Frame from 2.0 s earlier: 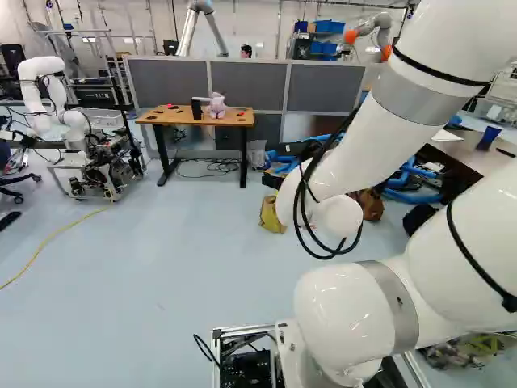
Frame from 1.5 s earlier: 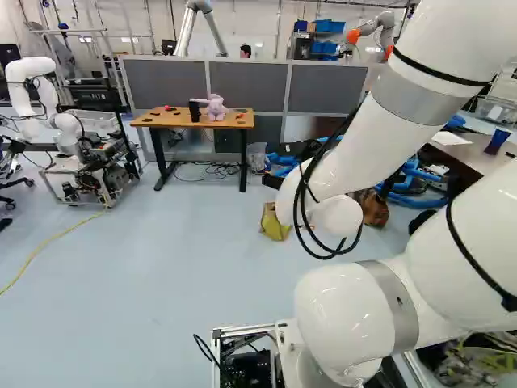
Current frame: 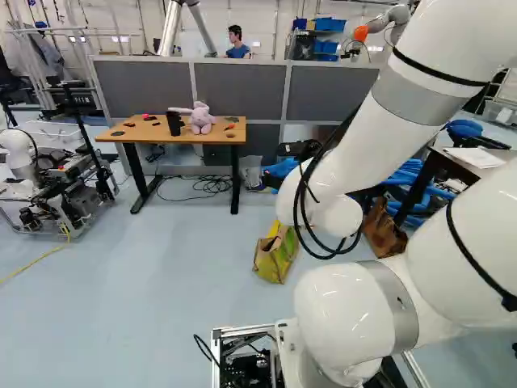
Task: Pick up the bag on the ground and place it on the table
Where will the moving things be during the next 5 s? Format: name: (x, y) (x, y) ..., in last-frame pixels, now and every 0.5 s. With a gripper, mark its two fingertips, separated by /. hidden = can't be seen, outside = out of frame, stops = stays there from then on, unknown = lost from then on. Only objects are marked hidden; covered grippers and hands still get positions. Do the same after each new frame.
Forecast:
yellow and tan tote bag: (277, 252) (277, 264) (277, 274) stops
robot's right gripper: (268, 175)/(303, 174) (268, 175)/(303, 174) (268, 175)/(303, 174) (268, 173)/(302, 172) (271, 177)/(303, 178) (274, 186)/(306, 189) (275, 199)/(305, 205) (273, 209)/(302, 218) (273, 211)/(301, 219) (273, 216)/(300, 225) (272, 222)/(298, 230)

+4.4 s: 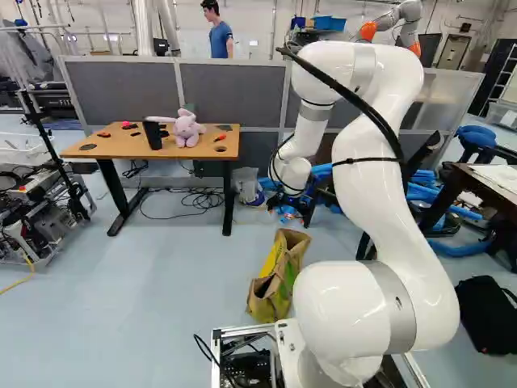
robot's right gripper: (273, 215)/(300, 224) (272, 221)/(299, 229) (272, 226)/(298, 234) (271, 231)/(297, 240) (271, 237)/(296, 245) (270, 242)/(295, 250) (270, 248)/(294, 255) (271, 253)/(295, 261) (271, 258)/(294, 266) (270, 262)/(293, 270) (269, 266)/(292, 274)

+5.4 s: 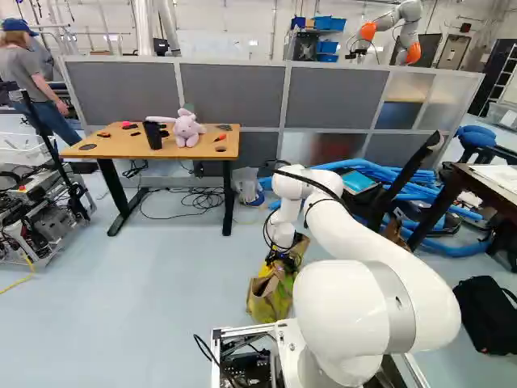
yellow and tan tote bag: (278, 279) (278, 279) (279, 279) (279, 277) (279, 274) (279, 270) (280, 265) (281, 260) (282, 256) (283, 251) (283, 245)
robot's right gripper: (269, 268)/(292, 276) (277, 274)/(283, 275) (280, 272)/(281, 272) (281, 268)/(282, 268) (282, 264)/(282, 264) (282, 259)/(283, 260) (283, 255)/(284, 255) (284, 251)/(285, 251) (285, 246)/(286, 246) (285, 241)/(287, 241) (286, 236)/(287, 236)

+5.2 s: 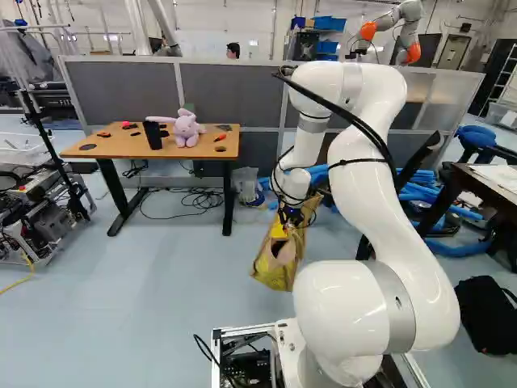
yellow and tan tote bag: (284, 243) (284, 237) (284, 230) (284, 223) (283, 215) (282, 207) (281, 201) (280, 196) (280, 189) (280, 183) (281, 175)
robot's right gripper: (287, 234)/(288, 234) (288, 228)/(289, 229) (288, 222)/(289, 222) (288, 214)/(289, 214) (286, 207)/(287, 207) (285, 200)/(286, 201) (283, 194)/(285, 194) (282, 192)/(283, 192) (281, 187)/(283, 187) (281, 180)/(282, 180) (282, 173)/(283, 173)

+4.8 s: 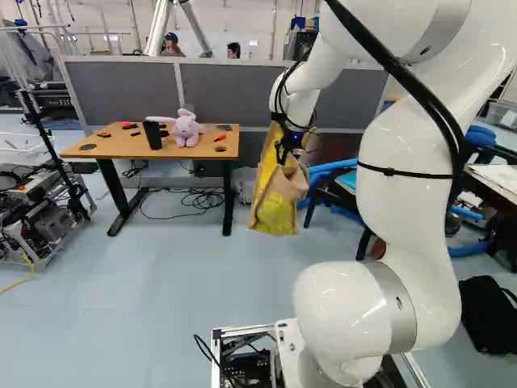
yellow and tan tote bag: (280, 179) (282, 171) (283, 162) (284, 154) (285, 146) (287, 137) (288, 130) stops
robot's right gripper: (281, 176)/(283, 176) (282, 169)/(283, 169) (283, 161)/(284, 161) (283, 153)/(284, 154) (284, 146)/(285, 146) (284, 137)/(286, 137) (285, 129)/(287, 129) stops

